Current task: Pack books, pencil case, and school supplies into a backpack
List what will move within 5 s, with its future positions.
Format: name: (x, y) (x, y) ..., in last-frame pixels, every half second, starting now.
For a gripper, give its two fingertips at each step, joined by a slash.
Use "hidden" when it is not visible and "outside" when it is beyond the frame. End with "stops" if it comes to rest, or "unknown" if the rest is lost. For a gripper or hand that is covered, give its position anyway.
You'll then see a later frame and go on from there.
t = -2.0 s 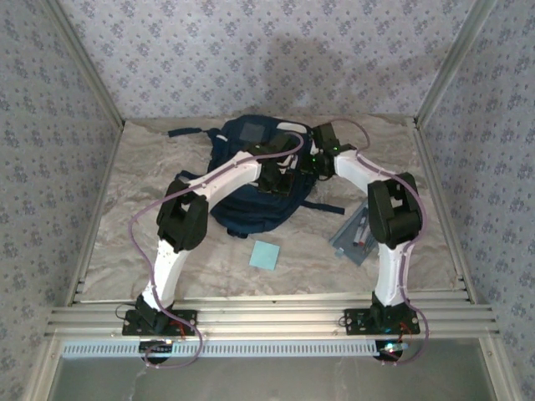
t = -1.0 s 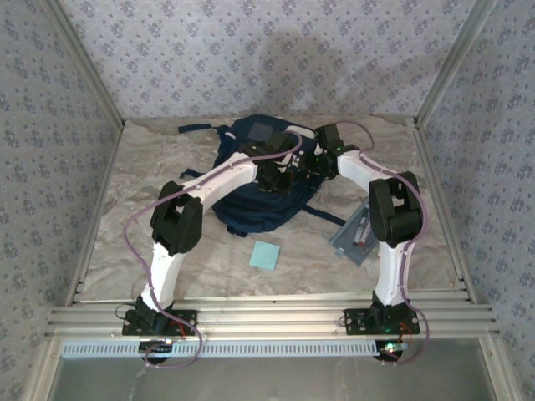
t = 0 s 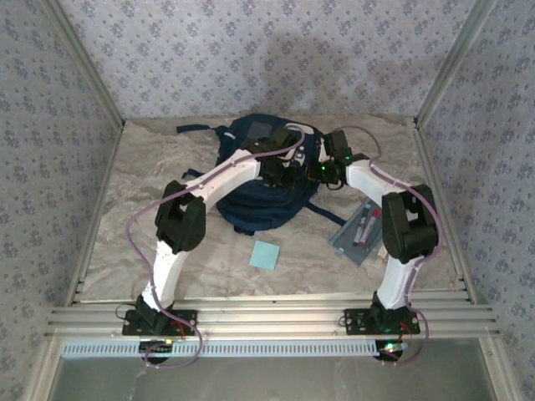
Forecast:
navy blue backpack: (267, 172) (268, 172) (268, 172) (266, 173) (265, 174) (263, 174) (262, 175) (268, 175) (275, 174) (283, 174) (285, 172)
left gripper: (293, 186)/(295, 173) (293, 186)/(295, 173) (292, 188)/(294, 175) (290, 191)/(293, 177) (288, 193)/(291, 178) (290, 190)/(293, 177) (293, 186)/(295, 174) (298, 179)/(300, 168) (303, 172)/(305, 160) (308, 165)/(311, 153) (307, 167)/(309, 155)
right gripper: (307, 169)/(308, 179) (303, 150)/(305, 161) (299, 157)/(304, 168) (298, 161)/(304, 172) (297, 162)/(303, 173) (299, 167)/(303, 179) (301, 174)/(304, 186) (311, 173)/(312, 184) (323, 169)/(321, 181) (334, 165)/(330, 177) (319, 177)/(316, 190)

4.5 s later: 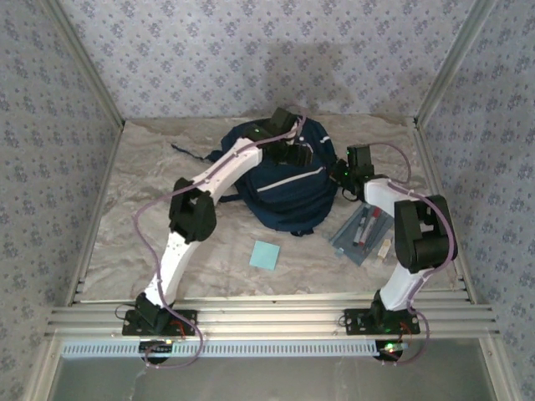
navy blue backpack: (283, 174) (285, 172) (288, 170) (290, 168) (289, 166) (290, 165) (295, 166) (303, 167) (301, 163) (298, 161) (295, 162)
left gripper: (308, 165)/(311, 153) (307, 167)/(309, 155) (305, 169)/(306, 158) (293, 176)/(293, 165) (266, 189)/(263, 177) (247, 198)/(243, 187) (246, 199)/(244, 190) (252, 195)/(249, 188) (252, 190)/(249, 183) stops
right gripper: (334, 165)/(330, 177) (319, 177)/(316, 190) (303, 189)/(303, 202) (292, 194)/(293, 208) (289, 190)/(290, 205) (285, 188)/(287, 204) (276, 191)/(278, 207) (255, 187)/(259, 202) (245, 159)/(248, 173) (240, 149)/(242, 163) (238, 137)/(237, 150)

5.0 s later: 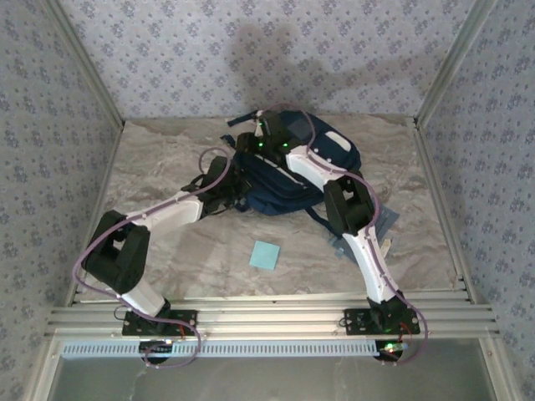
navy blue backpack: (295, 162) (296, 166) (296, 169) (297, 173) (289, 172) (283, 170) (283, 170) (279, 167) (277, 163) stops
left gripper: (250, 189)/(247, 181) (252, 185)/(249, 176) (253, 182)/(251, 171) (255, 179)/(252, 166) (269, 197)/(268, 184) (277, 204)/(277, 190) (269, 187)/(268, 174) (267, 193)/(266, 181) (264, 196)/(263, 183) (259, 192)/(259, 180) (279, 191)/(284, 178)
right gripper: (238, 137)/(237, 150) (269, 155)/(266, 167) (299, 172)/(295, 184) (329, 190)/(324, 200) (324, 163)/(319, 175) (320, 141)/(316, 154) (316, 160)/(311, 172) (315, 171)/(311, 182) (316, 160)/(313, 171) (316, 143)/(312, 155) (316, 139)/(312, 150)

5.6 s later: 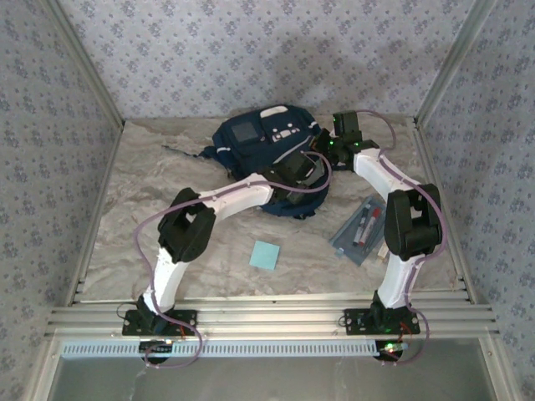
navy blue backpack: (278, 160) (275, 160) (273, 160) (271, 160) (269, 160) (268, 160) (267, 160) (267, 160) (267, 161) stops
left gripper: (295, 202)/(302, 193) (291, 201)/(297, 192) (286, 199)/(292, 190) (282, 197)/(288, 189) (276, 196)/(281, 187) (271, 194)/(274, 185) (269, 195)/(271, 187) (269, 198)/(271, 190) (266, 198)/(268, 188) (258, 196)/(259, 183) (246, 193)/(248, 180)
right gripper: (315, 138)/(311, 149) (312, 140)/(308, 151) (308, 142)/(306, 153) (305, 145)/(303, 155) (299, 142)/(299, 152) (293, 139)/(295, 150) (290, 138)/(293, 149) (289, 138)/(292, 149) (291, 139)/(293, 150) (295, 140)/(295, 151) (296, 141)/(295, 152)

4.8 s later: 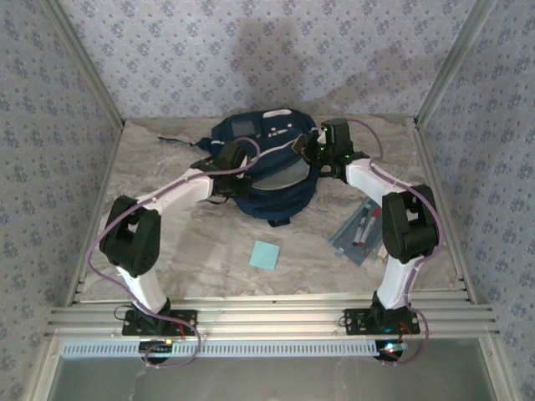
navy blue backpack: (268, 164) (268, 166) (267, 171) (269, 171) (274, 169) (273, 167) (272, 165) (273, 164) (281, 169) stops
left gripper: (249, 194)/(251, 181) (242, 193)/(244, 180) (239, 196)/(241, 183) (234, 194)/(238, 184) (224, 185)/(227, 174) (241, 184)/(246, 173) (258, 184)/(265, 172) (272, 180)/(280, 167) (274, 164)/(278, 148) stops
right gripper: (296, 140)/(295, 151) (296, 143)/(295, 153) (296, 144)/(295, 155) (299, 142)/(298, 152) (303, 140)/(302, 150) (303, 137)/(303, 149) (302, 134)/(305, 148) (312, 133)/(314, 149) (360, 162)/(353, 174) (372, 199)/(366, 211) (381, 200)/(375, 210)

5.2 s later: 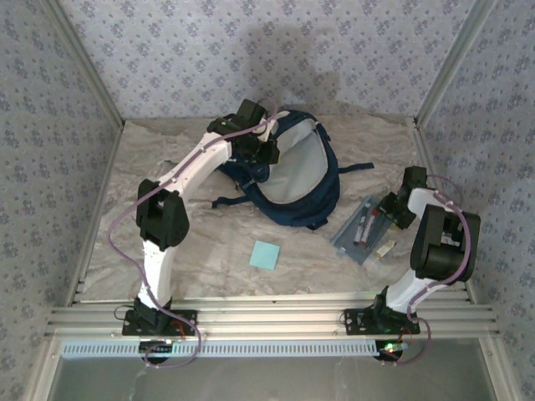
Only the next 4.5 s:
translucent pencil case with pens: (364, 230) (362, 226) (358, 200) (340, 181) (323, 175) (309, 175) (306, 172) stops
left gripper: (277, 162)/(278, 146) (274, 162)/(275, 146) (274, 161)/(275, 146) (274, 161)/(275, 146) (275, 161)/(275, 146) (275, 161)/(275, 146) (277, 161)/(277, 146) (280, 161)/(281, 147) (286, 165)/(288, 151) (290, 166)/(292, 152)
right gripper: (385, 199)/(379, 208) (385, 195)/(380, 205) (378, 161)/(371, 173) (352, 145)/(347, 158) (323, 137)/(319, 150) (300, 133)/(297, 144) (299, 137)/(295, 149) (313, 158)/(309, 171) (308, 168)/(304, 180) (295, 163)/(292, 175)

